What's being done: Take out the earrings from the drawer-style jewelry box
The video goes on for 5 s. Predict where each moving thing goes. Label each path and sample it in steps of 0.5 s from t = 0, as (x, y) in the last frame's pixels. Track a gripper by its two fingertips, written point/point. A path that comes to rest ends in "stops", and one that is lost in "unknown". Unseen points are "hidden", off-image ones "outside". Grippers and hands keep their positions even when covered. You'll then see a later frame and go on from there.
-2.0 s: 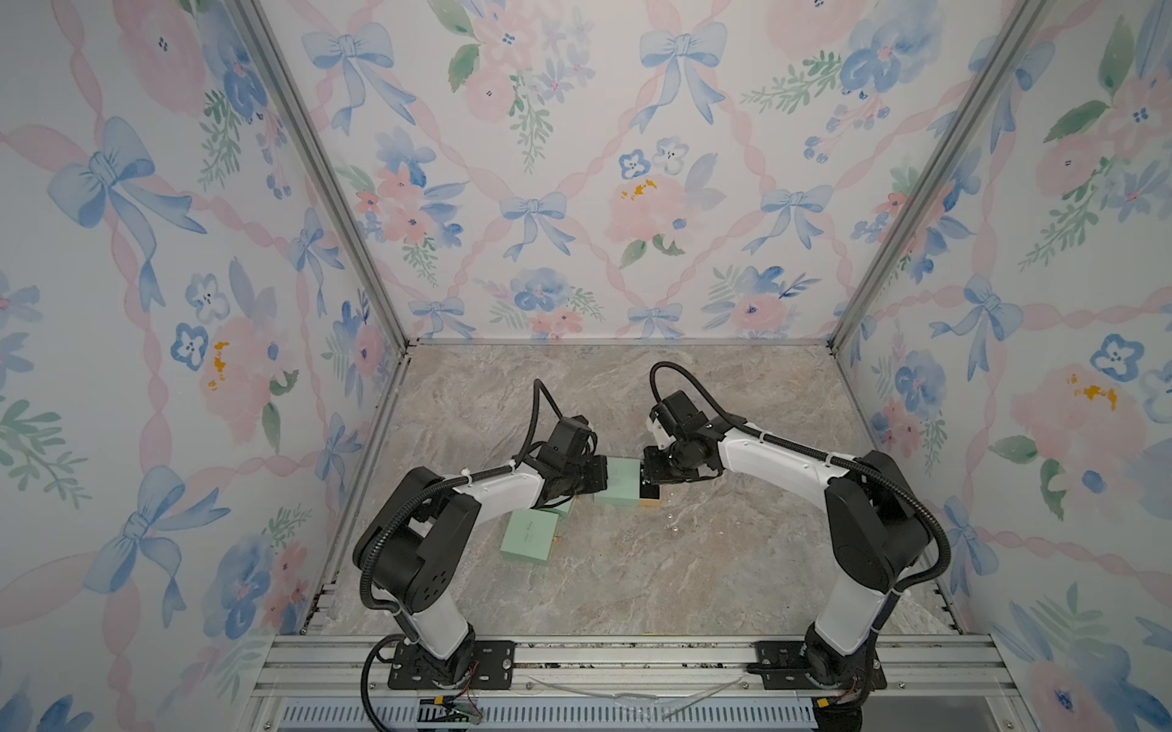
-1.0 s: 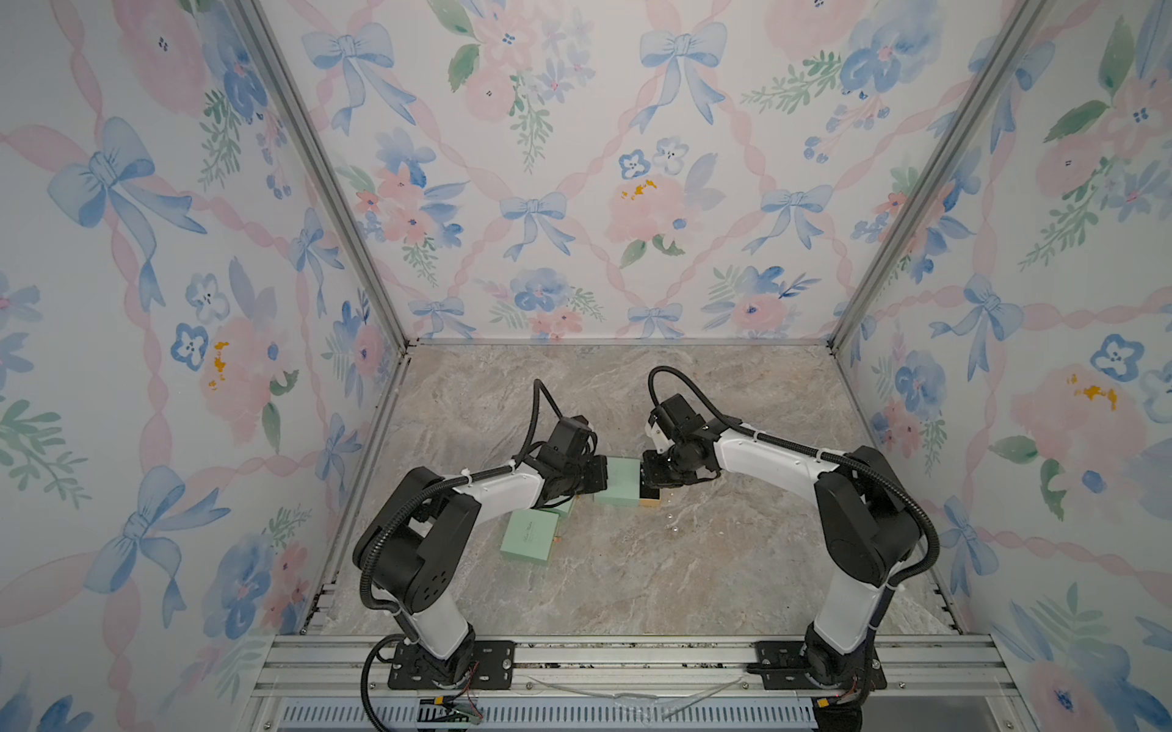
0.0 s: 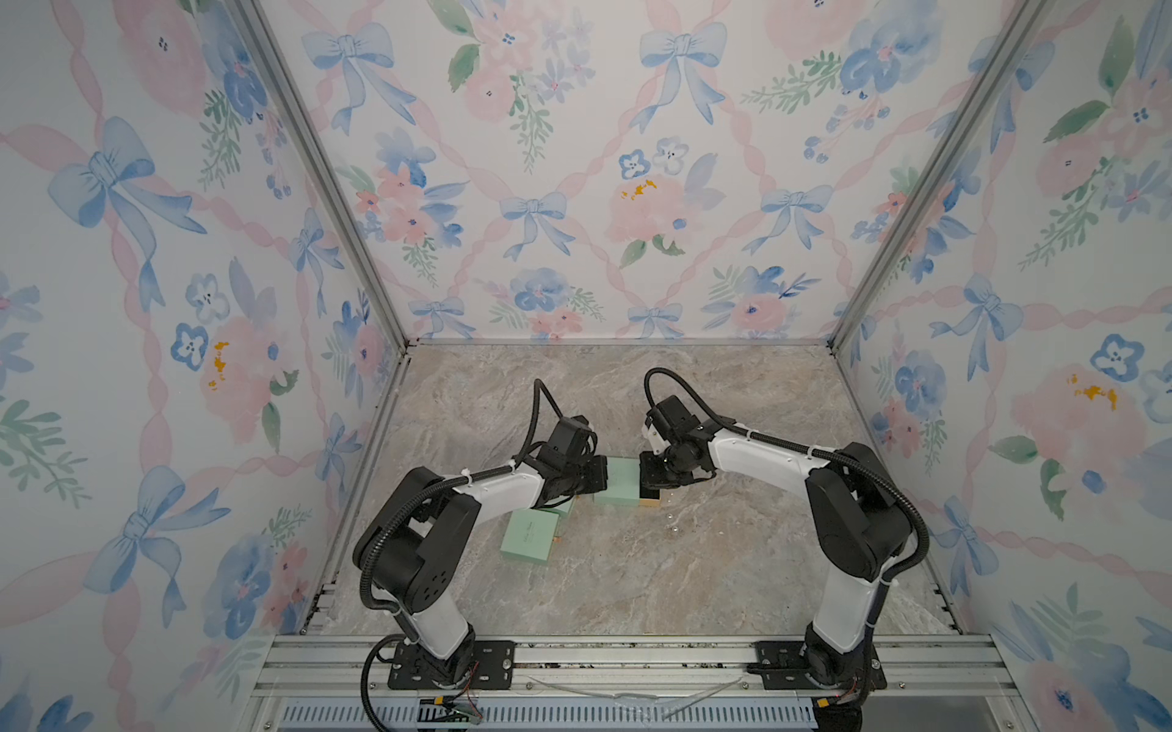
right gripper: (645, 479)/(645, 487) (646, 482)/(646, 487) (646, 483)/(646, 487) (646, 483)/(646, 487) (648, 482)/(648, 485) (649, 480)/(649, 484) (655, 477)/(655, 480) (664, 473)/(664, 477) (683, 484)/(683, 487) (681, 491)/(681, 495) (681, 494)/(681, 498)

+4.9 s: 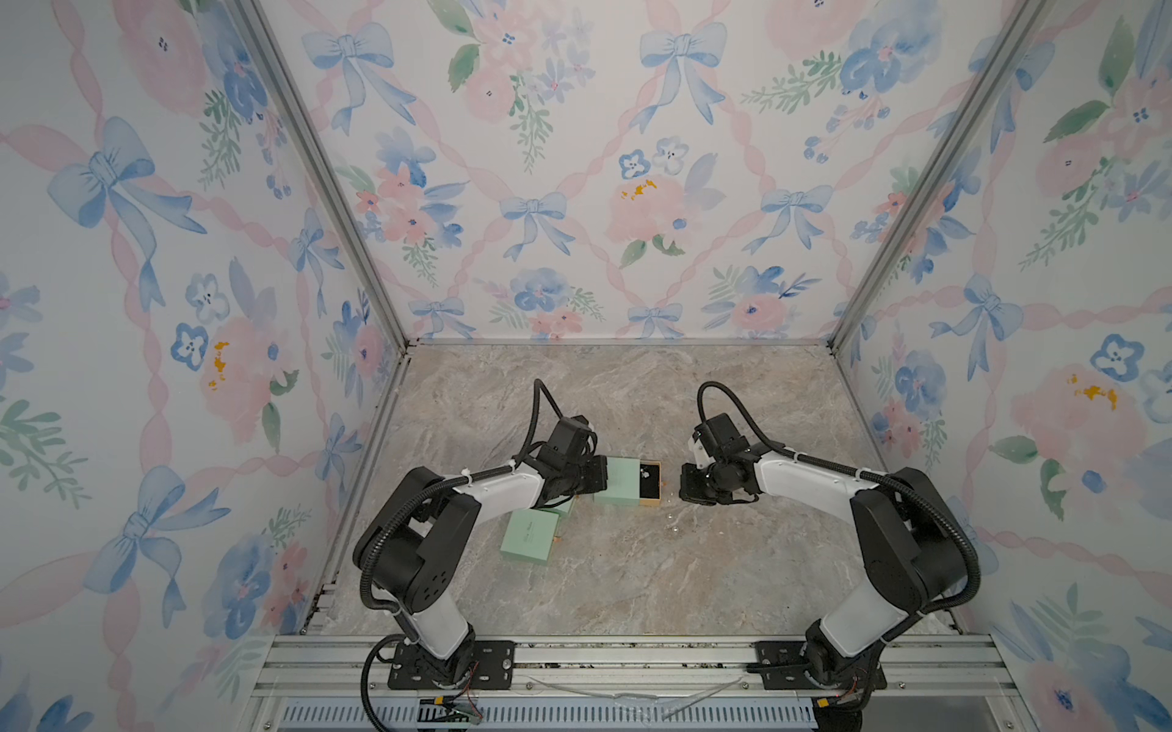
right gripper: (681, 494)/(681, 498) (679, 496)/(679, 500) (679, 494)/(679, 499) (677, 489)/(677, 495) (670, 480)/(670, 488) (660, 469)/(660, 477) (649, 470)/(649, 479) stops

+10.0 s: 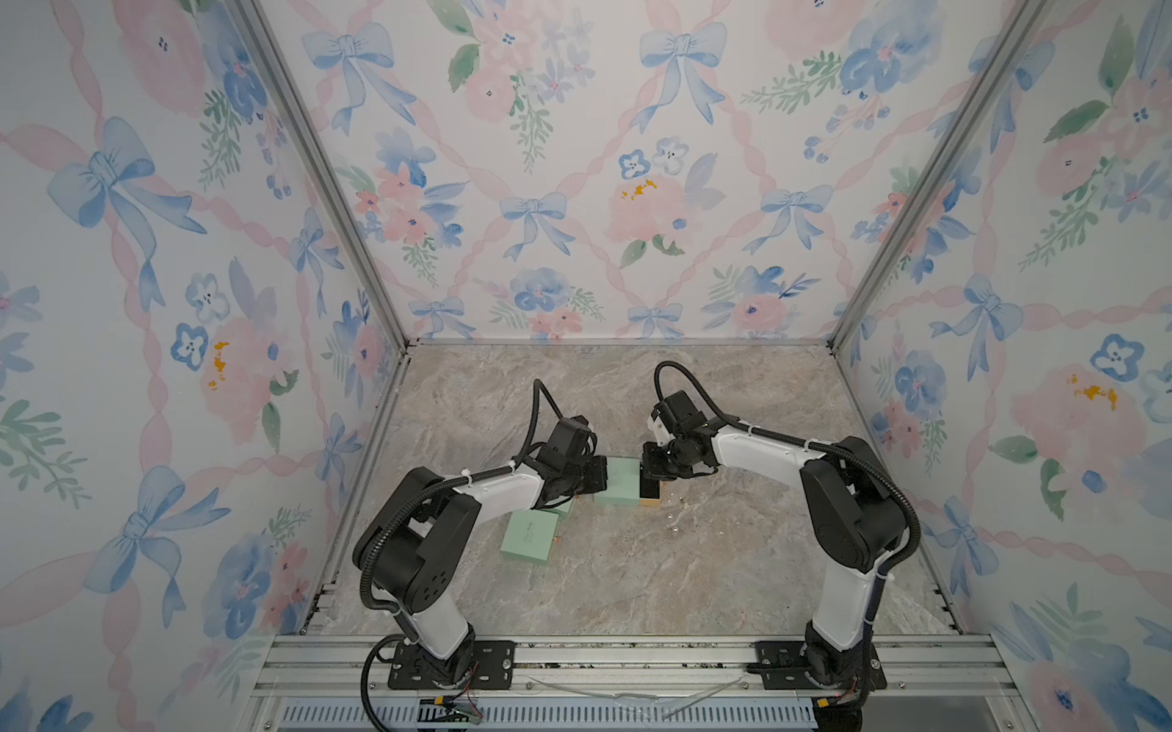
right gripper: (645, 472)/(645, 476) (645, 472)/(645, 476) (645, 471)/(645, 474) (646, 468)/(646, 472) (647, 466)/(647, 470) (653, 463)/(653, 467) (670, 468)/(670, 471) (685, 474)/(685, 477) (685, 481)/(685, 484) stops

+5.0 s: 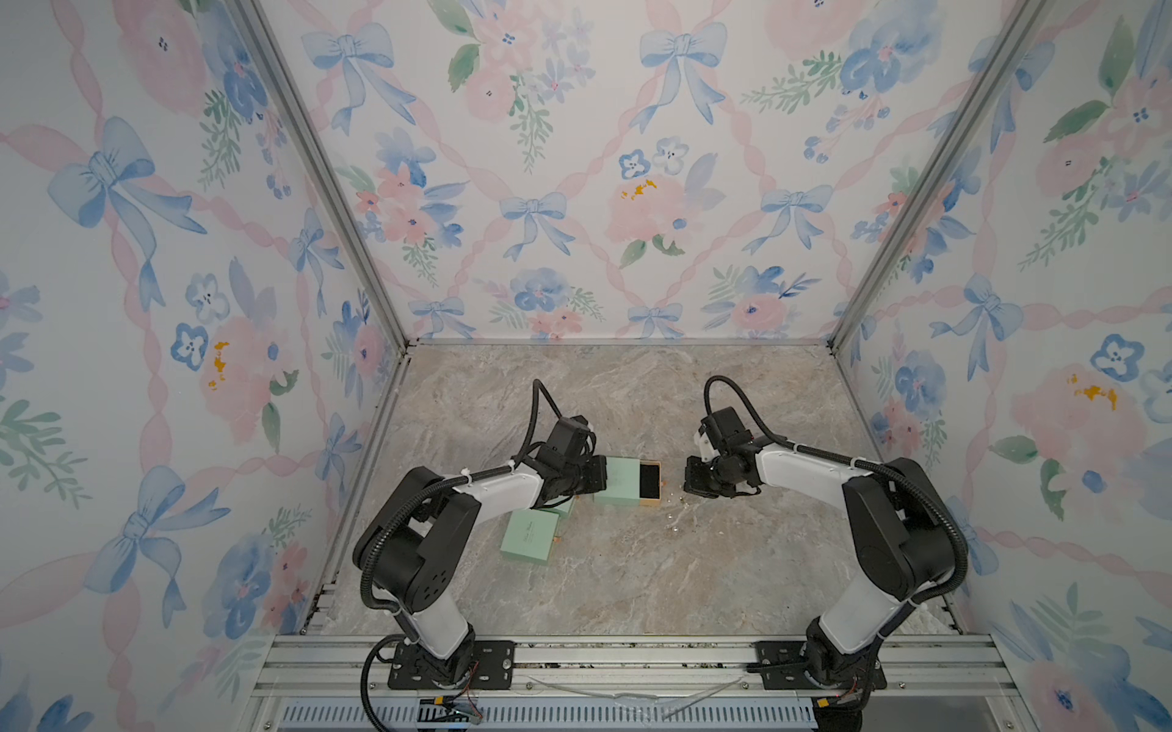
right gripper: (683, 487)/(683, 490) (681, 485)/(682, 490) (675, 479)/(677, 488) (674, 477)/(676, 486) (678, 474)/(680, 483) (662, 470)/(664, 479) stops

